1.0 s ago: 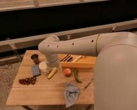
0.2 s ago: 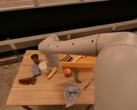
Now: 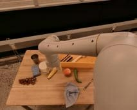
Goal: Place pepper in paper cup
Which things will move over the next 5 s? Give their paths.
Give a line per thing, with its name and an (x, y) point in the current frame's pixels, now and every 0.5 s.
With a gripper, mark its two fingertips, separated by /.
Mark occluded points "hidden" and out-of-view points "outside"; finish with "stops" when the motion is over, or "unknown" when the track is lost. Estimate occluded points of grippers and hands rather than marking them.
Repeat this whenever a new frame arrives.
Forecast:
robot's right gripper: (47, 73)/(60, 71) (47, 73)/(60, 71) (47, 73)/(60, 71) (54, 75)/(67, 73) (63, 74)/(75, 72) (66, 74)/(78, 72) (70, 76)/(81, 74) (70, 76)/(81, 75) (70, 77)/(79, 75) (75, 77)/(77, 77) (76, 77)/(77, 77)

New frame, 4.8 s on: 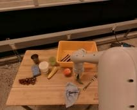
green pepper: (78, 77) (76, 76) (67, 78) (60, 78) (57, 74) (55, 70) (52, 67) (49, 65) (46, 64) (46, 65) (48, 67)
robot's right gripper: (76, 77)/(77, 77) (75, 76)/(75, 76) (65, 78)/(66, 77) (58, 78)/(58, 78) (53, 74)/(53, 74) (52, 70)/(53, 69) (49, 67)/(50, 66) (46, 65)/(46, 64) (41, 66)/(47, 62) (36, 68)/(47, 60) (37, 70)/(48, 61)

